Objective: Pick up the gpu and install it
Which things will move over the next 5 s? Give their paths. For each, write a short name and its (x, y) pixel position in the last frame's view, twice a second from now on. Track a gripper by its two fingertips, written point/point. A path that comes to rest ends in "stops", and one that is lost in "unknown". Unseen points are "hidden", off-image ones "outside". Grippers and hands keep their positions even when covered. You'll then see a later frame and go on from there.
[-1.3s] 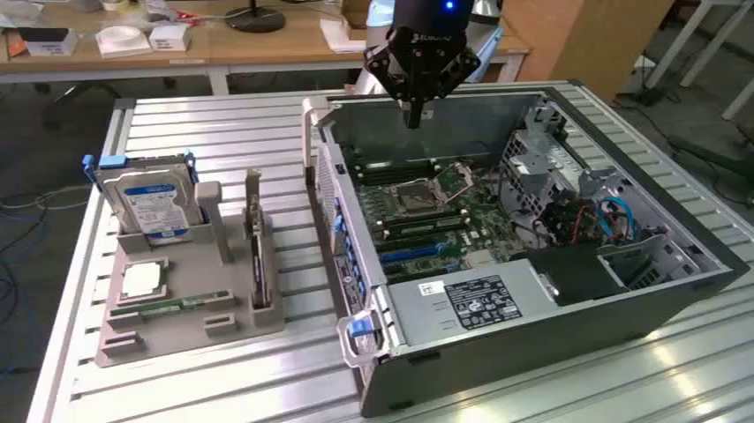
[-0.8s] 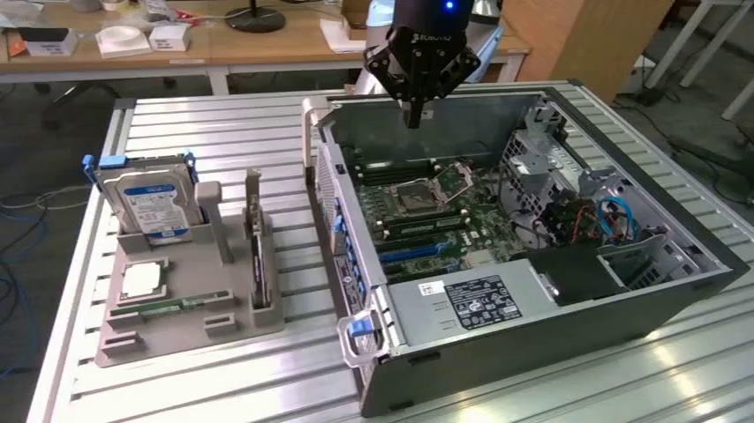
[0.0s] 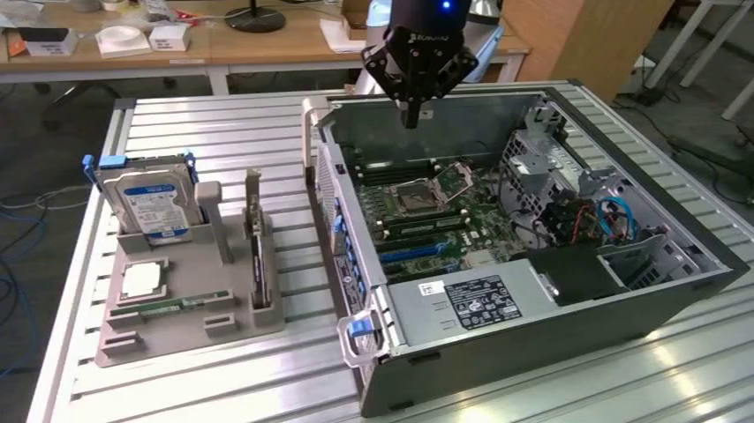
black robot gripper: (406, 126)/(413, 126) (403, 126)/(410, 126) (400, 127)/(406, 127) (397, 127)/(403, 127) (394, 127)/(400, 127) (390, 127)/(396, 127) (386, 128)/(394, 128) (383, 128)/(389, 128) (379, 129)/(385, 129) (375, 129)/(381, 129) (370, 129)/(377, 129)

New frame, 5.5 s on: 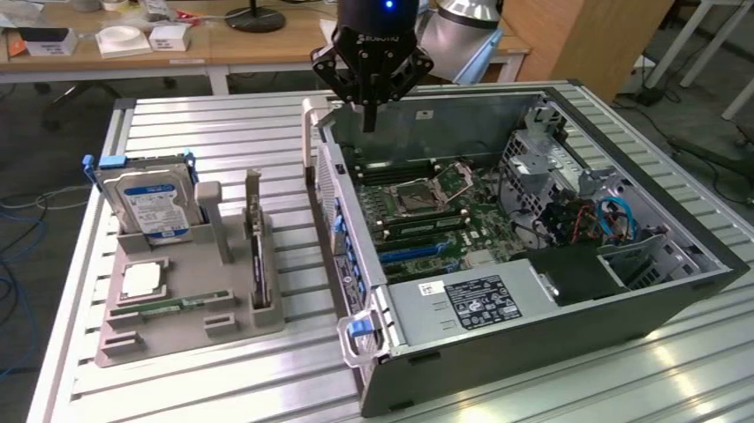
black robot gripper: (366, 130)/(372, 130) (361, 130)/(368, 130) (356, 131)/(363, 131) (352, 131)/(359, 131) (348, 132)/(354, 131) (343, 132)/(349, 131) (338, 133)/(344, 132) (333, 133)/(339, 133) (328, 134)/(334, 134) (323, 134)/(329, 134) (318, 135)/(324, 134)

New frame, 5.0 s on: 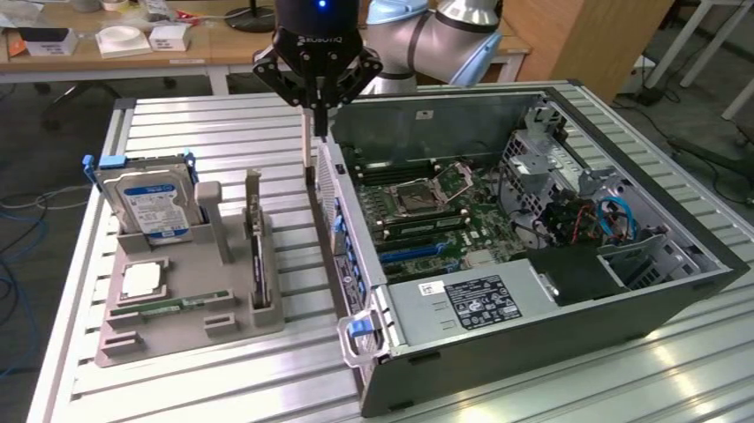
black robot gripper: (318, 135)/(324, 134) (313, 135)/(319, 135) (308, 136)/(314, 136) (303, 136)/(309, 136) (297, 136)/(304, 136) (292, 137)/(298, 137) (286, 137)/(293, 137) (281, 138)/(288, 137) (276, 139)/(283, 138) (271, 139)/(278, 139) (266, 140)/(273, 140)

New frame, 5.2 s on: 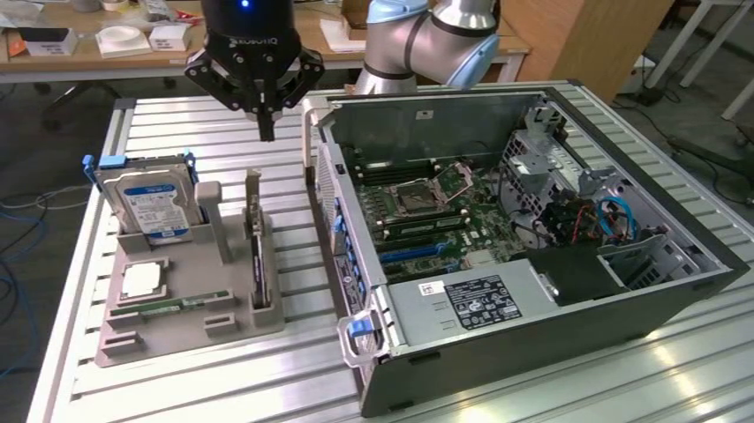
black robot gripper: (264, 140)/(271, 140) (258, 140)/(265, 140) (253, 141)/(260, 141) (247, 142)/(255, 141) (243, 142)/(251, 141) (241, 142)/(249, 142) (239, 142)/(247, 142) (237, 142)/(245, 142) stops

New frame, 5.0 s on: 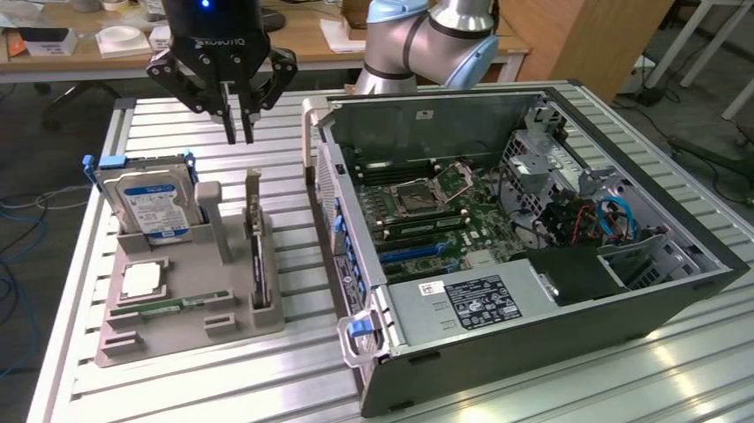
black robot gripper: (232, 143)/(250, 142) (230, 143)/(251, 142) (228, 144)/(253, 142) (228, 145)/(253, 144) (228, 147)/(253, 145) (228, 149)/(253, 146) (227, 151)/(253, 149) (227, 155)/(253, 152) (227, 157)/(253, 155) (227, 161)/(253, 158) (227, 164)/(253, 162)

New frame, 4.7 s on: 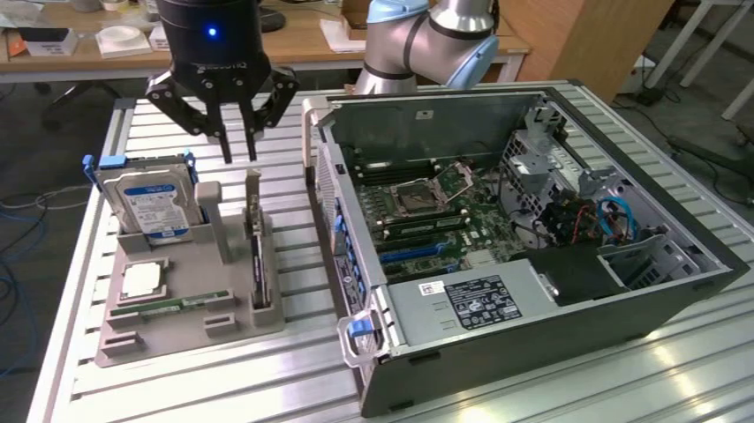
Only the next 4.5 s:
black robot gripper: (227, 162)/(253, 160) (227, 165)/(253, 163) (227, 169)/(253, 167) (227, 173)/(252, 170) (227, 176)/(252, 174) (227, 179)/(252, 177) (227, 183)/(252, 181) (227, 187)/(252, 184) (228, 190)/(253, 188) (229, 194)/(253, 192)

